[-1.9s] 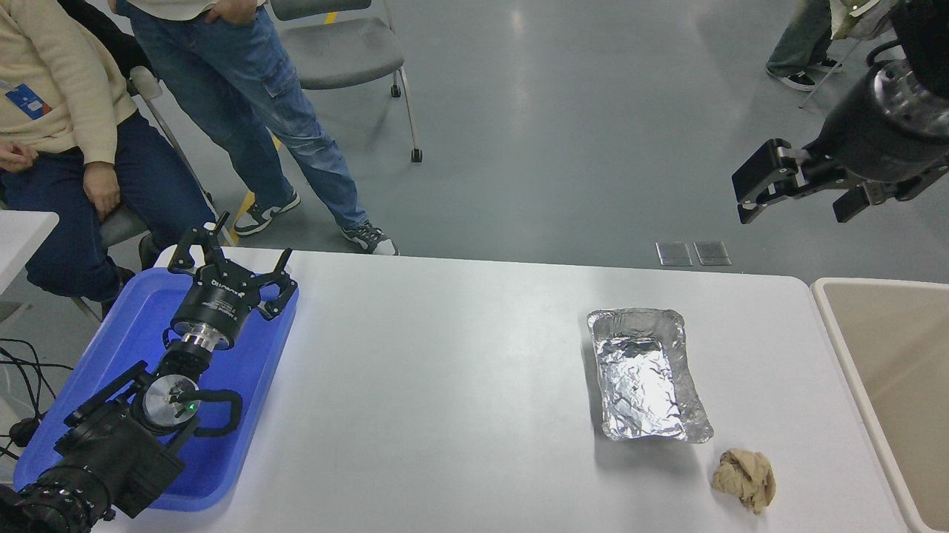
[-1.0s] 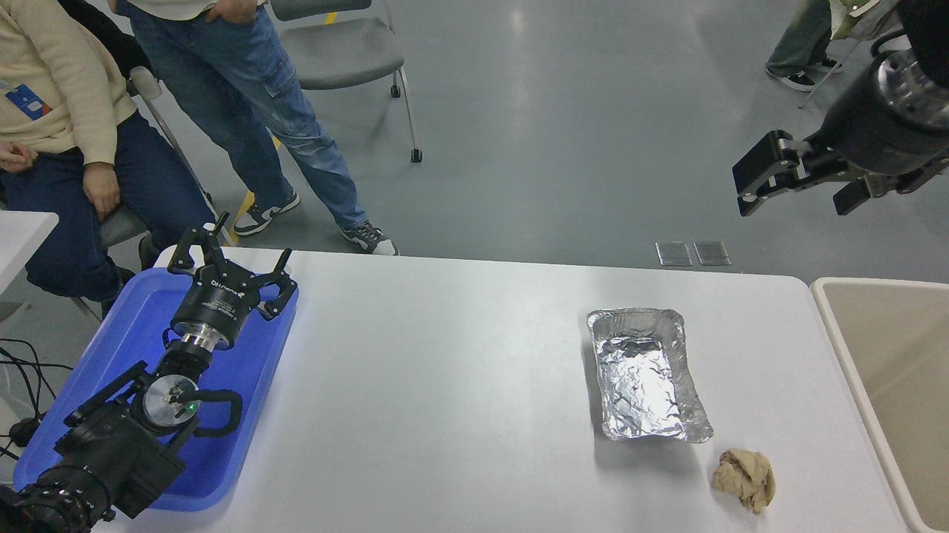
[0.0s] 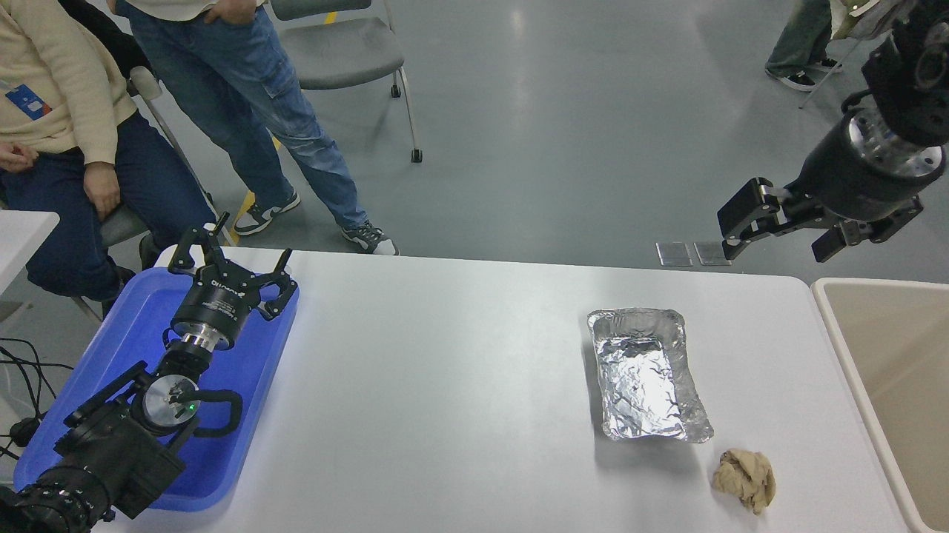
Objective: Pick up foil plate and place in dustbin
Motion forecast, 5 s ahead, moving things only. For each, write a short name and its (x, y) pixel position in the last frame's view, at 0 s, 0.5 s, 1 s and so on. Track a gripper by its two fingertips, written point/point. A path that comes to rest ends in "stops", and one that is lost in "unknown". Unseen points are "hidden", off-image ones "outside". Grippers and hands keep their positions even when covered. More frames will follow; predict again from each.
silver foil tray: (647, 375) (647, 375) (647, 375) (647, 375) (647, 375) (647, 375) (653, 377) (671, 365) (705, 309) (755, 199) (807, 126)
robot's right gripper: (737, 252)/(821, 253) (729, 286)/(808, 289) (702, 324)/(769, 318) (678, 363)/(737, 357) (659, 384)/(708, 383) (685, 394)/(685, 394) (691, 402)/(691, 402) (710, 399)/(710, 399) (749, 355)/(749, 355) (794, 242)/(794, 242) (851, 160)/(851, 160)

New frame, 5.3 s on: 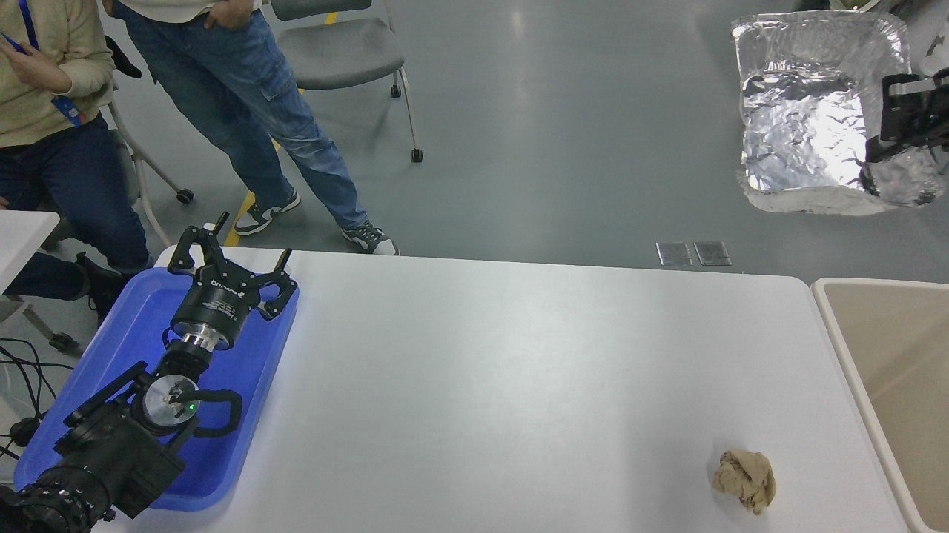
silver foil tray: (830, 114) (888, 148) (938, 236) hidden (945, 379) (943, 376) (938, 375) hidden hidden hidden hidden
robot's right gripper: (876, 154)/(876, 154) outside outside outside outside outside outside outside outside outside (936, 384)/outside

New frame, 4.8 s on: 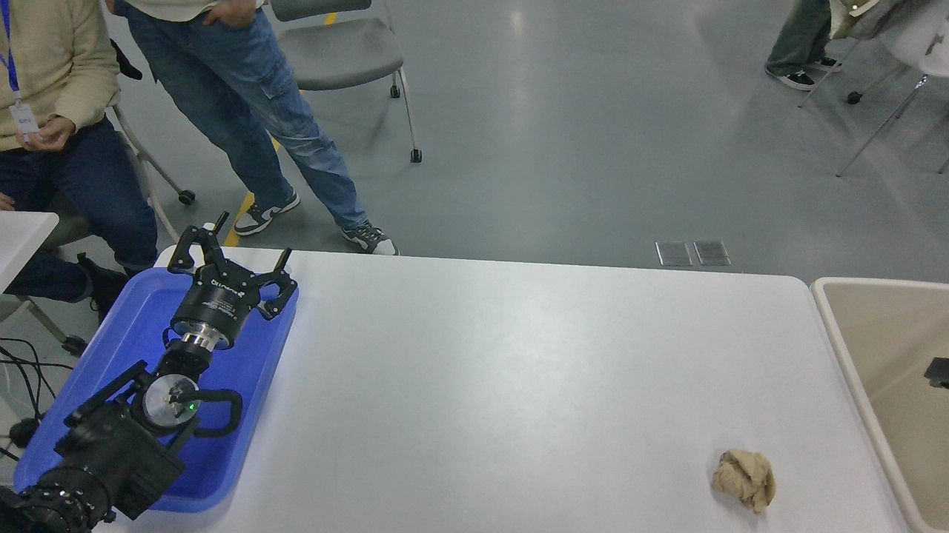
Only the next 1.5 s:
robot's right gripper: (947, 382)/outside (903, 382)/outside (816, 307)/(902, 324) unknown

